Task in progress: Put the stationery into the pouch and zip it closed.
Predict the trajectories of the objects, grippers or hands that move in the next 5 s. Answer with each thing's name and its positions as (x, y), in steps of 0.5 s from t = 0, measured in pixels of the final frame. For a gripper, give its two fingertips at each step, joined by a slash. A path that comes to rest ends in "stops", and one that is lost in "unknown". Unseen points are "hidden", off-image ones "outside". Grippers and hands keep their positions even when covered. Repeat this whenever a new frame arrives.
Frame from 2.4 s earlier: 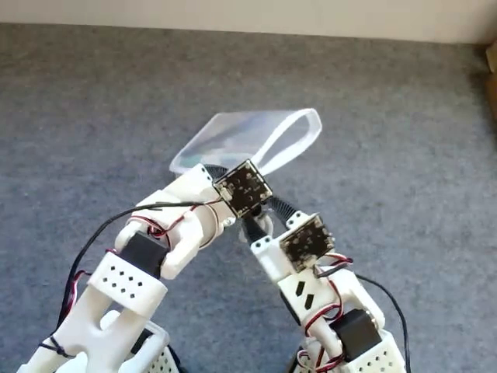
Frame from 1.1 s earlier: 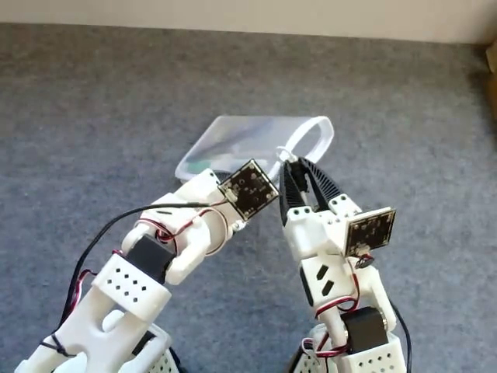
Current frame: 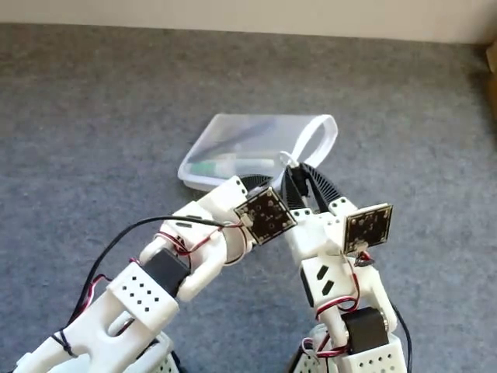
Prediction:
translucent zipper pouch: (256, 152) (253, 153) (241, 153) (234, 153) (232, 152) (231, 151) (231, 150) (231, 150) (231, 148) (229, 152) (229, 154)
green and white glue stick: (212, 168) (209, 169) (202, 171) (198, 173) (197, 174) stops
blue pen: (233, 140) (231, 141) (222, 144) (217, 145) (216, 145) (215, 145) (215, 145) (215, 145) (214, 145) (212, 152) (212, 154)
pale mint pen: (237, 163) (232, 164) (220, 166) (214, 167) (212, 167) (211, 167) (211, 167) (211, 167) (211, 167) (210, 170) (210, 171)
left gripper: (272, 178)/(274, 181) (262, 179)/(265, 182) (238, 180)/(242, 183) (225, 179)/(231, 183) (223, 178)/(229, 182) (221, 177)/(227, 182) (221, 177)/(226, 182) (220, 176)/(226, 181) (220, 176)/(226, 180) (224, 178)/(231, 183) (225, 180)/(231, 185)
right gripper: (288, 166)/(301, 162) (301, 156)/(310, 154) (316, 148)/(322, 148) (301, 159)/(313, 155) (269, 178)/(290, 167) (243, 192)/(270, 175) (240, 188)/(261, 175) (241, 186)/(254, 178) (248, 178)/(256, 173) (277, 155)/(283, 152) (302, 146)/(306, 145)

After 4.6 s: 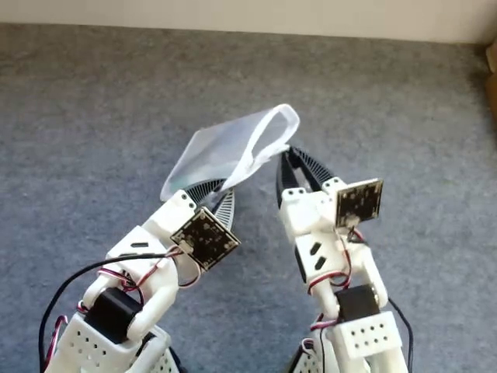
translucent zipper pouch: (229, 152) (229, 154) (229, 154) (229, 154) (229, 154) (229, 154) (230, 155) (232, 157) (241, 160) (251, 164) (253, 167)
green and white glue stick: (195, 176) (195, 176) (195, 176) (195, 176) (195, 176) (195, 176) (195, 176) (197, 178) (207, 182) (216, 186) (218, 190)
blue pen: (212, 152) (212, 154) (212, 154) (212, 154) (212, 154) (212, 154) (212, 154) (213, 155) (220, 157) (227, 160) (229, 161)
pale mint pen: (210, 170) (210, 171) (210, 171) (210, 171) (210, 171) (210, 171) (210, 172) (212, 173) (226, 173) (240, 173) (244, 174)
left gripper: (227, 180)/(232, 185) (225, 180)/(231, 185) (224, 180)/(231, 184) (224, 180)/(231, 184) (224, 180)/(231, 184) (225, 180)/(231, 185) (227, 182)/(234, 187) (228, 182)/(234, 188) (224, 181)/(229, 185) (219, 180)/(224, 183) (218, 179)/(222, 181)
right gripper: (285, 149)/(290, 146) (306, 145)/(310, 145) (312, 160)/(339, 159) (284, 167)/(311, 161) (261, 172)/(285, 163) (263, 168)/(273, 165) (283, 154)/(291, 150) (304, 138)/(312, 135) (316, 134)/(323, 131) (328, 131)/(335, 128) (327, 137)/(334, 134)

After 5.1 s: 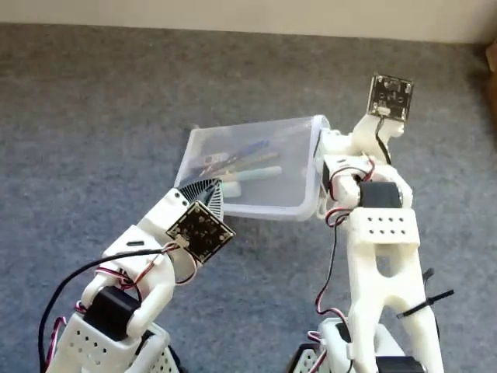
translucent zipper pouch: (252, 168) (235, 186) (224, 204) stops
green and white glue stick: (216, 191) (196, 197) (178, 202) stops
blue pen: (228, 162) (211, 170) (202, 185) stops
pale mint pen: (241, 175) (224, 190) (208, 204) stops
beige pen: (239, 165) (224, 178) (213, 194) stops
left gripper: (218, 179)/(222, 181) (216, 179)/(239, 191) (216, 183)/(239, 194) (215, 183)/(222, 186) (187, 185)/(192, 186) (153, 187)/(157, 187) (139, 198)/(143, 198) (138, 215)/(143, 215) (137, 232)/(142, 232) stops
right gripper: (323, 141)/(330, 138) (307, 179)/(314, 176) (290, 213)/(304, 208) (282, 216)/(308, 205) (289, 217)/(309, 208) (299, 217)/(308, 213) (303, 224)/(309, 223) (304, 236)/(310, 235) (305, 249)/(311, 248) stops

